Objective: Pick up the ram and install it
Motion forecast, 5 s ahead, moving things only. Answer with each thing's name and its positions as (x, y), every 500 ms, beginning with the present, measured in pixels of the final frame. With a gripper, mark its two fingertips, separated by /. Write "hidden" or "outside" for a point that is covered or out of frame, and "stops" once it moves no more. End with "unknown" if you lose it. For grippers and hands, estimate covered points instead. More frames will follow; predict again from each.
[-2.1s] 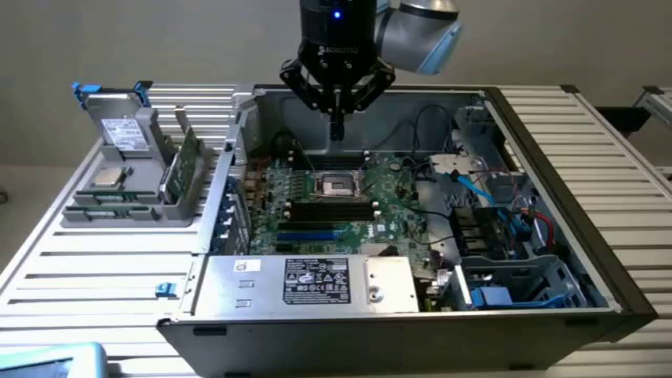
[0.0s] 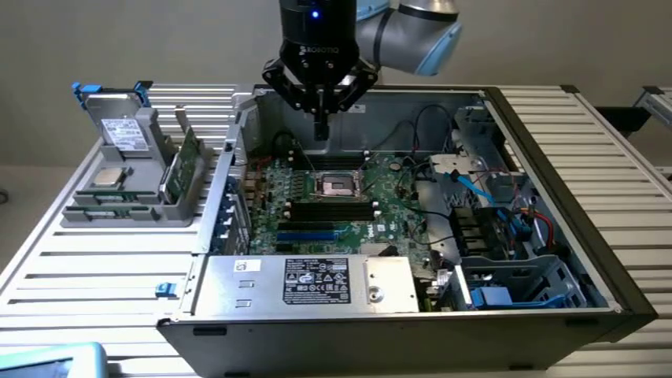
black robot gripper: (318, 139)/(326, 139) (300, 139)/(308, 139) (283, 139)/(290, 139) (265, 139)/(272, 139) (247, 139)/(255, 139) (228, 138)/(236, 138) (210, 138)/(217, 137) (192, 138)/(199, 137) (174, 138)/(181, 137) (156, 138)/(164, 136) (138, 139)/(146, 138)

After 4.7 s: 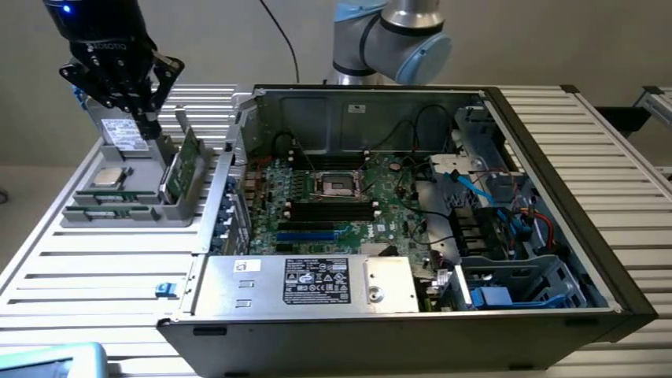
black robot gripper: (149, 139)/(156, 138) (131, 139)/(138, 138) (115, 139)/(122, 138) (100, 137)/(107, 136) (87, 134)/(95, 133) (77, 132)/(84, 131) (73, 128)/(80, 127) (68, 125)/(76, 124) (64, 122)/(71, 121) stops

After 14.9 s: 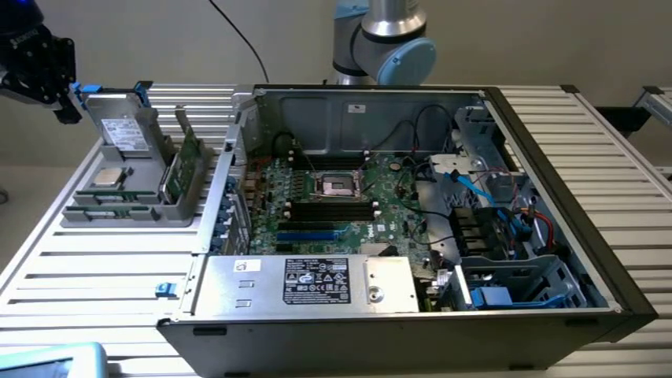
black robot gripper: (69, 123)/(75, 119) (69, 127)/(77, 120) (69, 131)/(80, 121) (69, 136)/(83, 122) (69, 140)/(86, 122) (70, 145)/(88, 126) (72, 151)/(90, 131) (74, 156)/(91, 136) (76, 162)/(93, 142) (78, 167)/(95, 147) (82, 172)/(99, 153)

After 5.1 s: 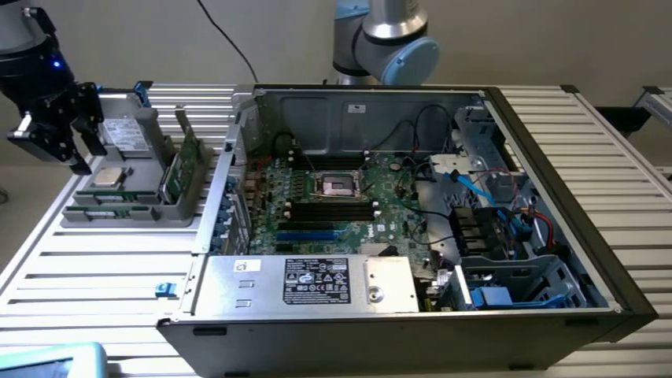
black robot gripper: (83, 173)/(100, 154) (86, 178)/(103, 159) (89, 184)/(105, 164) (92, 189)/(108, 169) (96, 193)/(111, 173) (99, 198)/(113, 178) (102, 203)/(116, 182) (104, 207)/(118, 187) (106, 210)/(120, 190) (108, 213)/(121, 193) (110, 216)/(123, 196)

